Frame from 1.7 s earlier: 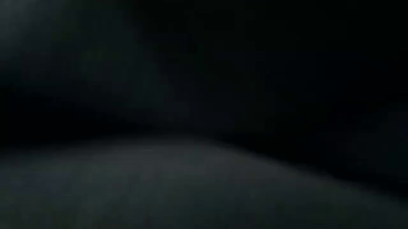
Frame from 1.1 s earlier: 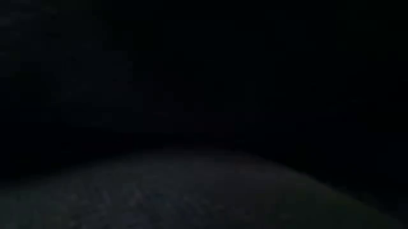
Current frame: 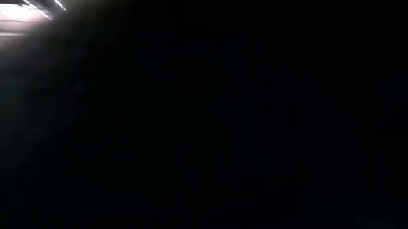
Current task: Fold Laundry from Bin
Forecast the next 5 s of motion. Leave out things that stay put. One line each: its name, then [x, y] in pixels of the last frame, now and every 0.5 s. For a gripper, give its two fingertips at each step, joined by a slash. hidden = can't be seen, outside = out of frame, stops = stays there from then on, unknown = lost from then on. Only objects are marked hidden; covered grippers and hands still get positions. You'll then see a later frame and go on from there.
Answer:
light blue denim jeans: [207, 116] [207, 116] [207, 116] [207, 116] [207, 116] [207, 116] [206, 116] [205, 115] [210, 119] [212, 131] [210, 139]

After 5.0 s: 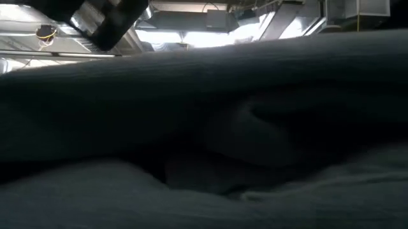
light blue denim jeans: [210, 139] [212, 136] [214, 134] [214, 134] [226, 151] [239, 159] [238, 130] [235, 82] [247, 83] [250, 95] [290, 92]
left gripper: outside outside [108, 97]/[88, 100] [74, 120]/[49, 123] [90, 156]/[56, 165] [97, 177]/[57, 196] [92, 181]/[51, 207] outside outside outside outside

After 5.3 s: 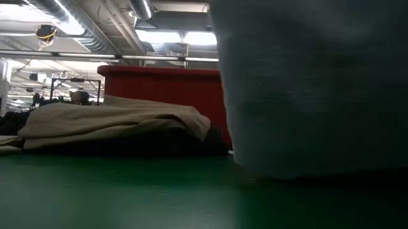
light blue denim jeans: [317, 88] [318, 89] [318, 90] [327, 95] [342, 103] [354, 116] [363, 117] [365, 113] [366, 111] [365, 120] [362, 139]
left gripper: outside outside outside outside [360, 73]/[354, 70] [370, 102]/[363, 99] [387, 101]/[381, 97] [392, 70]/[386, 67] outside [405, 70]/[398, 67] [405, 130]/[400, 134]

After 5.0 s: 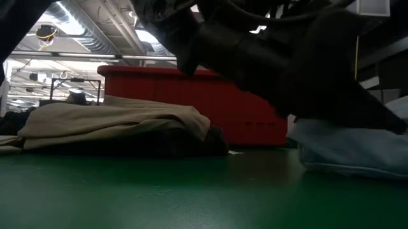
light blue denim jeans: [362, 139] [347, 139] [331, 140] [318, 140] [314, 140] [312, 140] [313, 141] [314, 141] [309, 132] stops
left gripper: [405, 130]/[400, 134] [365, 133]/[360, 137] [325, 136]/[321, 139] [294, 139]/[289, 142] [295, 139]/[291, 142] [297, 139]/[292, 142] [299, 138]/[294, 141] [301, 130]/[295, 134] [306, 102]/[300, 105] [277, 81]/[269, 84] [257, 113]/[251, 116]
right gripper: outside outside outside [301, 38]/[322, 44] [277, 46]/[300, 51] [266, 72]/[288, 75] [282, 112]/[293, 116] [292, 128]/[301, 131] [284, 107]/[292, 109] [277, 106]/[285, 108] [266, 106]/[272, 108]

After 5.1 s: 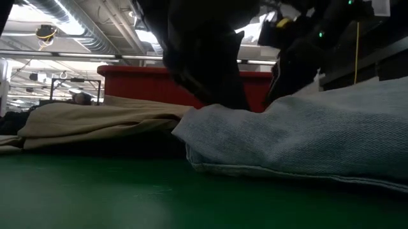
light blue denim jeans: [309, 135] [309, 136] [309, 140] [306, 141] [305, 141] [303, 142] [299, 143] [295, 143] [292, 143] [287, 145] [282, 147]
left gripper: [254, 122]/[247, 125] [251, 126]/[245, 128] [244, 133]/[236, 135] [239, 134]/[232, 136] [239, 134]/[231, 135] [237, 134]/[229, 136] [234, 133]/[227, 135] [236, 131]/[228, 133] [237, 129]/[229, 131] [244, 123]/[237, 125] [256, 113]/[248, 115]
right gripper: [263, 106]/[270, 108] [275, 128]/[283, 130] [285, 133]/[293, 135] [269, 103]/[275, 105] [258, 118]/[266, 120] [264, 132]/[273, 134] [268, 124]/[277, 126] [266, 100]/[277, 103] [264, 75]/[276, 80] outside outside

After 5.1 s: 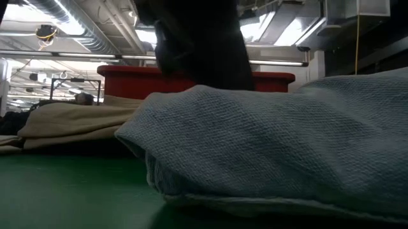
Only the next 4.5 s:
light blue denim jeans: [280, 148] [288, 147] [295, 145] [300, 138] [300, 135] [298, 140] [296, 140] [293, 141] [287, 142] [280, 144]
left gripper: [258, 111]/[251, 113] [267, 106]/[259, 109] [277, 101]/[268, 105] [306, 95]/[295, 99] [331, 94]/[318, 97] [341, 73]/[328, 76] [337, 78]/[325, 81] [319, 113]/[309, 116] outside outside

